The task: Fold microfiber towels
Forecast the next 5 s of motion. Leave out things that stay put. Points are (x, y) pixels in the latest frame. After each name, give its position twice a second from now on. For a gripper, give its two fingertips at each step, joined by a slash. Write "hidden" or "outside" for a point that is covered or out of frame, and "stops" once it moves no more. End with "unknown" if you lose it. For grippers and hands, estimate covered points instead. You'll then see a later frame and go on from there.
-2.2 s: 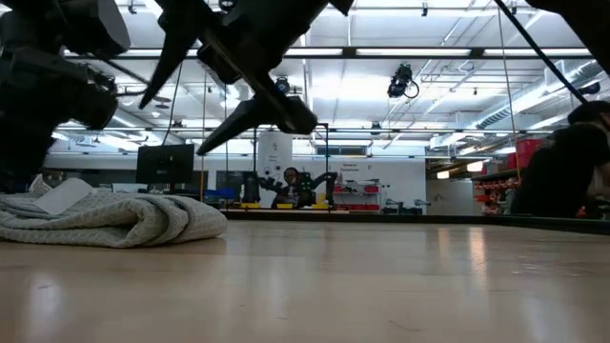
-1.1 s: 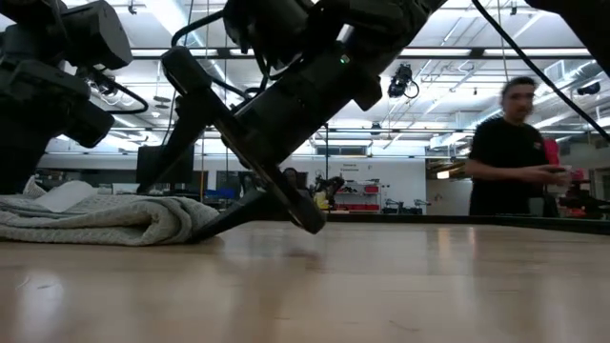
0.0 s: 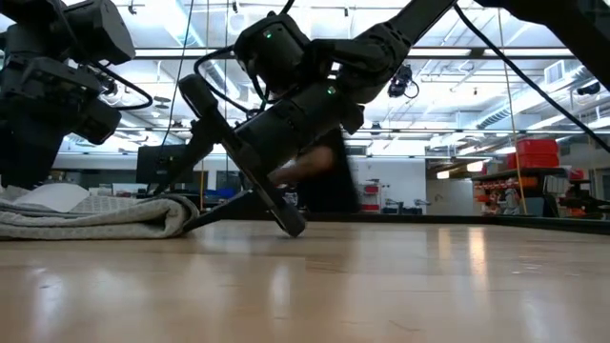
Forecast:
grey waffle-weave towel: (88, 216) (83, 215) (100, 216) (135, 215) (143, 216) (143, 216) (143, 216) (143, 216) (143, 216) (137, 217) (130, 217)
robot's left gripper: (23, 195)/(39, 179) (32, 193)/(50, 177) (30, 192)/(47, 175) (31, 192)/(48, 174) (35, 191)/(52, 173) (37, 185)/(62, 165) (75, 179)/(113, 156) outside/(35, 178) outside/(50, 216) outside/(21, 225) outside/(20, 228)
robot's right gripper: (159, 196)/(186, 230) (175, 214)/(176, 216) (201, 231)/(202, 233) (236, 222)/(241, 225) (231, 185)/(259, 211) (239, 180)/(263, 208) (239, 176)/(259, 208) (248, 173)/(263, 203) (230, 165)/(245, 199) (218, 180)/(233, 215) (208, 184)/(224, 219)

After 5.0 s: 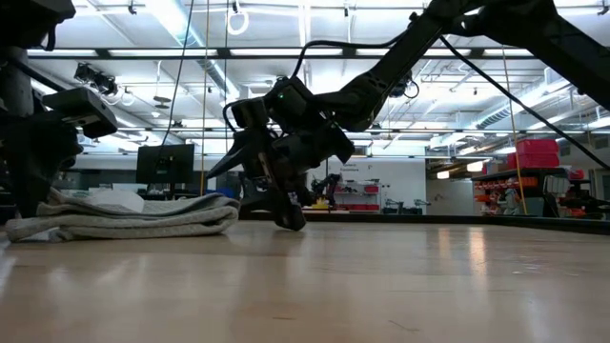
grey waffle-weave towel: (130, 217) (146, 216) (162, 216) (166, 215) (162, 216) (163, 216) (159, 216) (152, 216) (144, 215) (162, 214) (186, 212)
robot's left gripper: outside/(20, 228) outside/(25, 227) outside/(37, 221) outside/(44, 218) outside/(44, 217) outside/(42, 216) outside/(40, 215) outside/(46, 212) (4, 234)/(55, 210) (68, 197)/(108, 165) (49, 180)/(85, 149)
robot's right gripper: (208, 185)/(224, 220) (206, 198)/(214, 215) (216, 216)/(216, 217) (249, 211)/(250, 212) (240, 194)/(260, 220) (246, 206)/(264, 237) (231, 205)/(250, 238) (216, 217)/(235, 247) (216, 225)/(229, 245) (240, 240)/(241, 241) (271, 232)/(272, 232)

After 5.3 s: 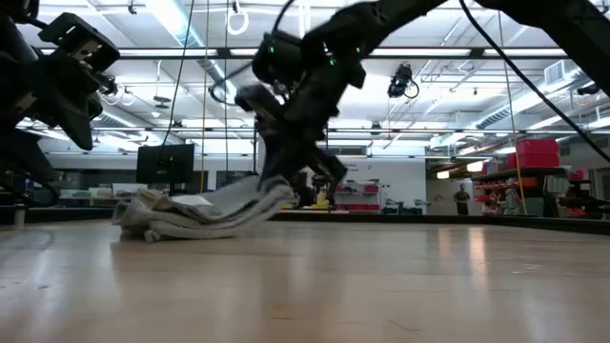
grey waffle-weave towel: (200, 212) (185, 212) (180, 212) (179, 209) (162, 200) (127, 199) (115, 187) (107, 177) (124, 166) (124, 185) (119, 194)
robot's left gripper: (51, 178)/(85, 148) (63, 202)/(99, 170) (142, 143)/(145, 139) (113, 204)/(114, 203) (120, 221)/(121, 221) (116, 230)/(116, 230) (114, 231)/(114, 231) (102, 223)/(102, 223) (129, 149)/(129, 149) (104, 144)/(106, 140) (94, 138)/(95, 136)
robot's right gripper: (265, 195)/(266, 196) (242, 184)/(243, 185) (242, 185)/(243, 185) (242, 184)/(243, 185) (206, 139)/(208, 140) (154, 128)/(155, 129) (112, 113)/(113, 115) (101, 93)/(102, 95) (105, 87)/(106, 90) (154, 135)/(155, 136) (191, 165)/(192, 166)

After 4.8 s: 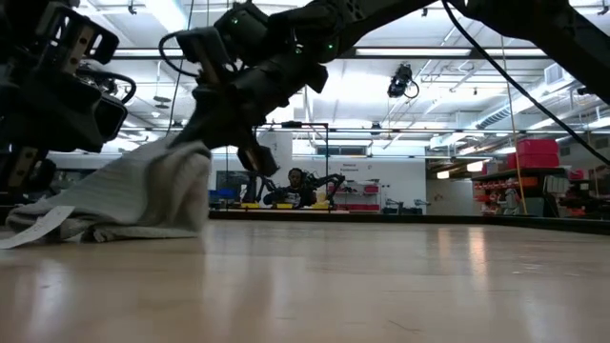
grey waffle-weave towel: (124, 197) (112, 190) (103, 184) (102, 184) (101, 184) (98, 190) (93, 195) (87, 195) (85, 195) (79, 199) (72, 198)
robot's left gripper: (95, 148)/(96, 147) (118, 84)/(120, 80) (116, 65)/(116, 62) (71, 142)/(71, 142) (85, 177)/(85, 177) (112, 195)/(112, 195) (127, 207)/(127, 207) (118, 217)/(118, 217) (106, 218)/(108, 215) (76, 214)/(94, 193) (96, 144)/(113, 118)
robot's right gripper: (173, 152)/(174, 154) (180, 152)/(181, 153) (151, 113)/(152, 115) (153, 116)/(154, 118) (142, 105)/(142, 107) (115, 129)/(116, 131) (95, 134)/(98, 141) (71, 107)/(94, 160) (73, 110)/(93, 158) (67, 127)/(91, 178) (66, 127)/(88, 178)

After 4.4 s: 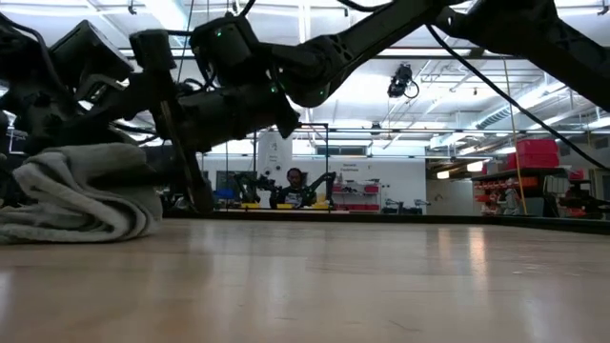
grey waffle-weave towel: (80, 199) (74, 198) (68, 198) (62, 201) (57, 204) (54, 204) (51, 202) (50, 200) (51, 201) stops
robot's left gripper: (91, 211)/(105, 194) (95, 156)/(112, 128) (89, 133)/(106, 108) (90, 133)/(106, 109) (89, 133)/(106, 108) (90, 131)/(107, 106) (93, 129)/(111, 103) (98, 125)/(115, 99) stops
robot's right gripper: (70, 126)/(95, 179) (65, 127)/(89, 178) (66, 121)/(84, 166) (88, 135)/(88, 136) (94, 183)/(94, 183) (53, 149)/(53, 150) (92, 173)/(92, 175) (76, 147)/(76, 148) (35, 58)/(35, 58) (6, 137)/(6, 137) (3, 167)/(3, 168)

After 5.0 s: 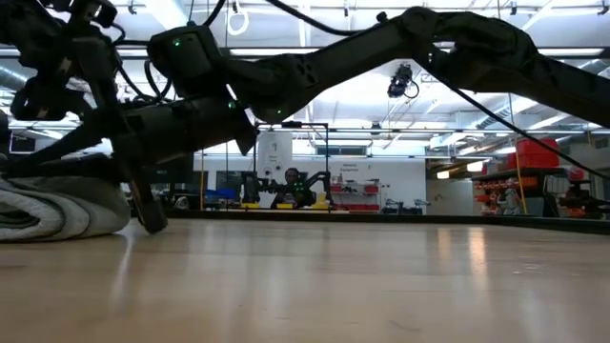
robot's left gripper: (98, 123)/(114, 96) (107, 14)/outside outside outside outside outside outside outside outside outside (143, 56)/(129, 37)
robot's right gripper: (3, 167)/(3, 168) outside outside outside outside (486, 7)/(479, 21) (516, 128)/(503, 140) (512, 97)/(492, 119) outside/(487, 15) outside outside

